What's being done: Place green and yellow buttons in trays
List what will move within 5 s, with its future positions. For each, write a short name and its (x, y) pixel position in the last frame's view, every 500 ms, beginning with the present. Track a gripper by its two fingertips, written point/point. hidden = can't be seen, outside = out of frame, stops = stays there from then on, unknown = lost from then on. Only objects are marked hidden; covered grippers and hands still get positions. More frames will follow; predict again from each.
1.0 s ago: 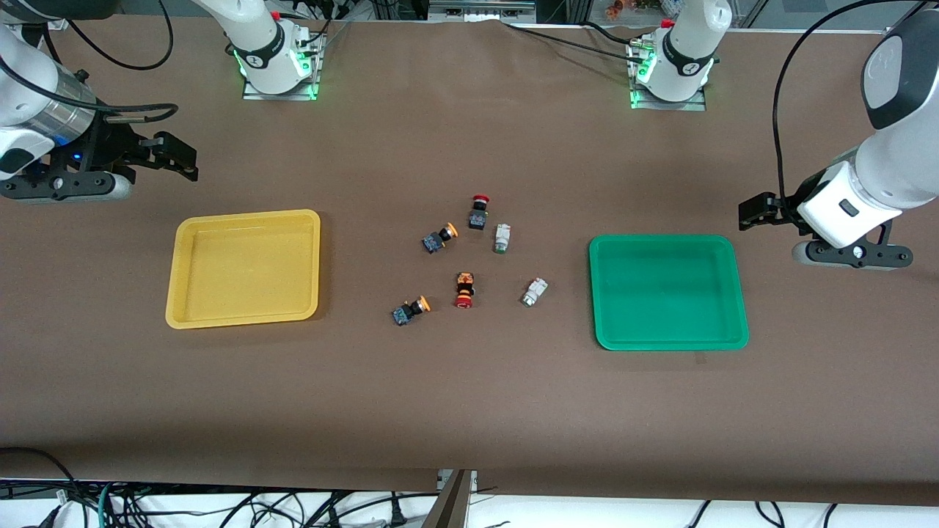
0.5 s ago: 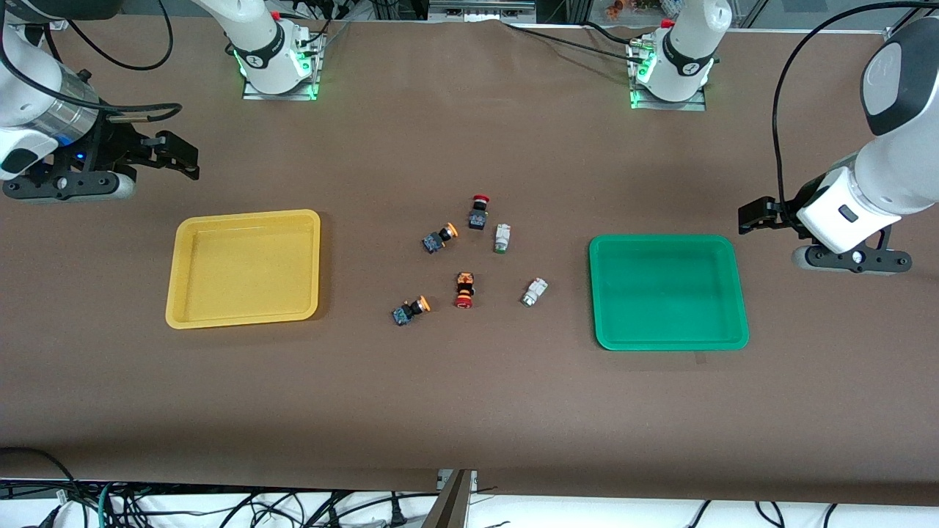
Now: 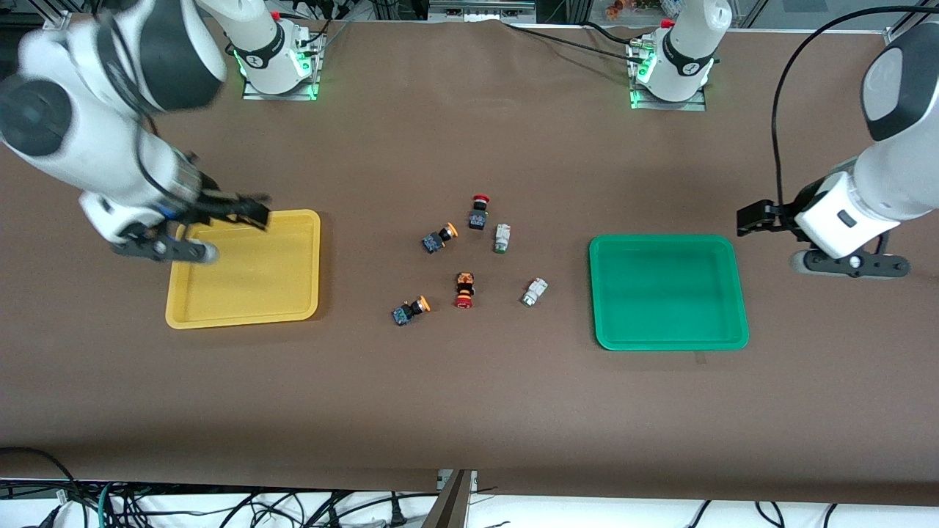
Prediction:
yellow-capped black button: (411, 309) (411, 309) (411, 309) (407, 308) (341, 283) (258, 262) (254, 258) (260, 257) stops
yellow-capped black button: (440, 238) (440, 238) (440, 238) (440, 238) (440, 238) (440, 238) (440, 238) (440, 238) (440, 238) (436, 240) (375, 250)
green and white button: (534, 290) (534, 290) hidden hidden hidden hidden hidden (701, 282) hidden (682, 279) (682, 279)
robot's left gripper: (739, 230)/(793, 235) (612, 246)/(662, 250) (524, 286)/(565, 289) (520, 296)/(558, 301) (524, 287)/(548, 290) (606, 303)/(621, 306) (688, 288)/(702, 293) (699, 265)/(711, 269) (650, 270)/(680, 278) (547, 246)/(585, 249) (508, 239)/(545, 238)
robot's right gripper: (211, 220)/(261, 225) (345, 286)/(374, 312) (401, 296)/(423, 324) (407, 302)/(420, 319) (329, 281)/(343, 290) (244, 251)/(259, 256) (254, 248)/(284, 260) (365, 231)/(389, 253) (429, 229)/(447, 253) (448, 235)/(457, 246) (371, 236)/(383, 245)

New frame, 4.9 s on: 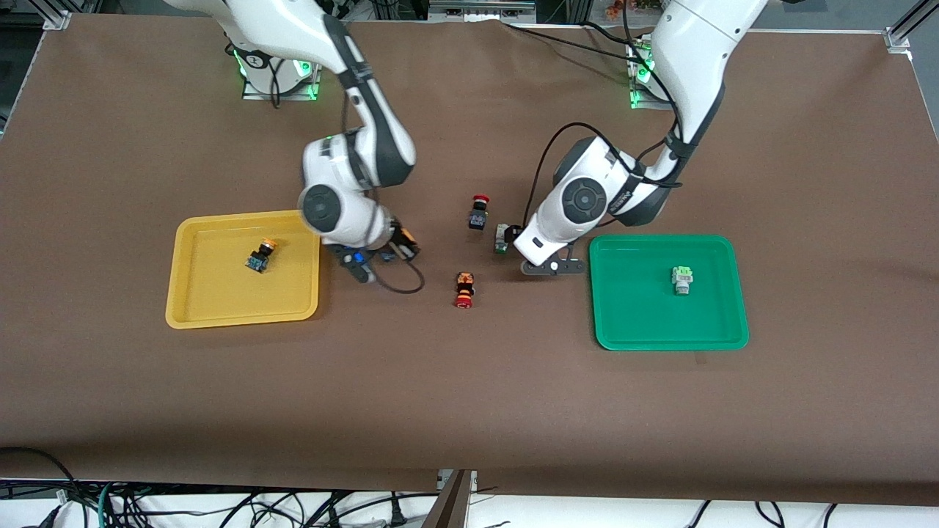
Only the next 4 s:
yellow-capped black button: (399, 246) (290, 263) (295, 266) stops
green and white button: (502, 238) hidden hidden hidden hidden hidden (638, 283) stops
robot's left gripper: (514, 242)/(550, 241) (496, 234)/(532, 231) (495, 233)/(522, 231) (506, 240)/(519, 238) (588, 273)/(601, 273) (622, 274)/(635, 276) (637, 287)/(671, 290) (709, 300)/(761, 302) (778, 234)/(832, 229)
robot's right gripper: (401, 236)/(411, 246) (291, 247)/(304, 254) (295, 255)/(311, 264) (287, 253)/(322, 269) (237, 218)/(282, 231) (163, 169)/(215, 175) (118, 154)/(171, 156) (117, 159)/(173, 161) (102, 168)/(161, 171)

